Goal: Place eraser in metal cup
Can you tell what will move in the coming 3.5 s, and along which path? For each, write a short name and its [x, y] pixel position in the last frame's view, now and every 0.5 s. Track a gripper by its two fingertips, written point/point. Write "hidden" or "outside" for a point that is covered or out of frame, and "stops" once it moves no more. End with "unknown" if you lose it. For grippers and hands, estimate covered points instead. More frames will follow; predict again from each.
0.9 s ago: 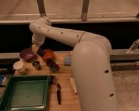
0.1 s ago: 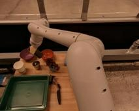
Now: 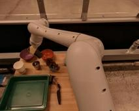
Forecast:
black eraser: [38, 54] [37, 56] [36, 58] [35, 60] [35, 62] [35, 62] [36, 62] [36, 63]
robot's right gripper: [34, 52]/[34, 51] [31, 55]/[31, 54] [31, 56]/[32, 55] [31, 58]/[31, 57] [31, 58]/[31, 58] [30, 62]/[32, 56] [29, 63]/[34, 54] [29, 63]/[33, 54]

